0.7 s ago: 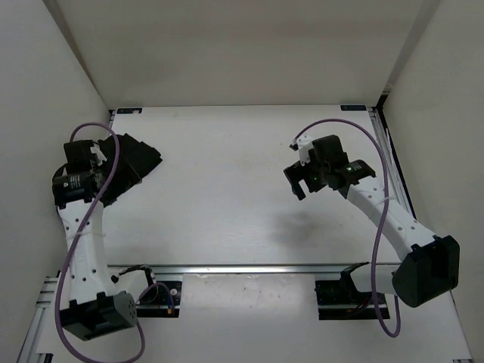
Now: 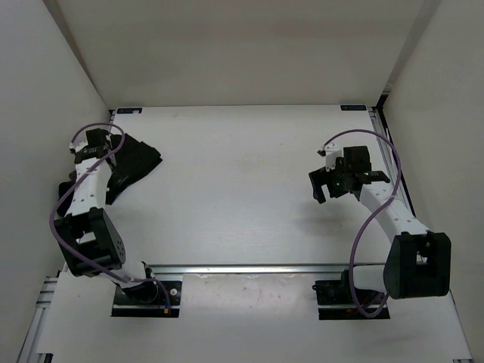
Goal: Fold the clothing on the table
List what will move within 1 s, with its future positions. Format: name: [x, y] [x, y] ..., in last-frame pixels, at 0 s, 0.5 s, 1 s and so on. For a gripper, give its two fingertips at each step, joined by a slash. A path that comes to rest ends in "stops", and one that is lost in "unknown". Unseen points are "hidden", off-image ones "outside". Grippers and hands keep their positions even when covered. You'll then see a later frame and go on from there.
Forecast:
robot's left gripper: [95, 199]/[116, 184] [71, 220]/[85, 199] [68, 225]/[80, 204]
robot's right gripper: [315, 196]/[336, 186] [315, 197]/[337, 185] [317, 188]/[339, 174]

